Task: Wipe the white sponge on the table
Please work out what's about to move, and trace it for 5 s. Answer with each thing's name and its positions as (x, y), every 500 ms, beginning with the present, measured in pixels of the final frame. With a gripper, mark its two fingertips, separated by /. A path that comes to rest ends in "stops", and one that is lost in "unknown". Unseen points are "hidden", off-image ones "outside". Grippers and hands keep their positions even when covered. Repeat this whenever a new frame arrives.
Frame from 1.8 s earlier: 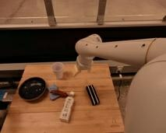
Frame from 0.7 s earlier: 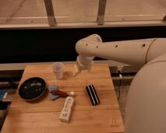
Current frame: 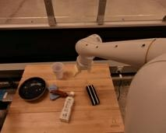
dark red folded glasses: (59, 93) (59, 93) (59, 93) (59, 93) (59, 93) (59, 93) (59, 93) (59, 93) (60, 93) (61, 93) (64, 93)
robot's right gripper: (74, 76)/(87, 72) (73, 77)/(85, 71) (56, 84)/(67, 74) (50, 88)/(61, 78) (49, 89)/(59, 79) (49, 89)/(59, 79) (49, 88)/(59, 80) (49, 91)/(58, 82) (51, 92)/(60, 84) (53, 91)/(58, 87) (55, 88)/(56, 87)

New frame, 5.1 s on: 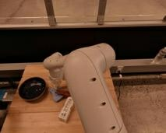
pale blue sponge: (56, 95) (56, 91) (55, 88) (53, 89) (54, 95) (61, 97) (60, 93) (56, 92) (57, 93) (60, 94) (63, 94)
black bowl: (32, 89) (32, 89) (32, 89) (30, 90) (27, 92) stops
white labelled bottle: (67, 108) (67, 108) (68, 108) (68, 108) (68, 108) (69, 108) (70, 109) stops
dark red folded glasses: (64, 93) hidden hidden hidden hidden (71, 87) hidden hidden hidden hidden hidden
robot's right gripper: (57, 88)/(57, 88) (64, 87)/(65, 86) (59, 81)/(60, 80) (50, 82)/(50, 82) (51, 89)/(52, 89) (64, 91)/(64, 91) (63, 86)/(64, 85) (55, 84)/(55, 84) (48, 93)/(48, 92) (53, 96)/(53, 95) (62, 86)/(63, 86)

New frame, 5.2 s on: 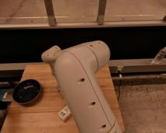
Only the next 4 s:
pale blue sponge: (63, 91) (53, 94) (43, 97) (53, 94) (59, 90) (56, 88) (50, 91) (56, 94) (61, 92)
robot's right gripper: (62, 84)/(63, 83) (51, 87)/(52, 86) (41, 91)/(42, 90) (50, 89)/(51, 88) (61, 82)/(62, 82) (55, 80)/(56, 80) (48, 85)/(48, 84) (55, 88)/(55, 87) (60, 84)/(61, 83)

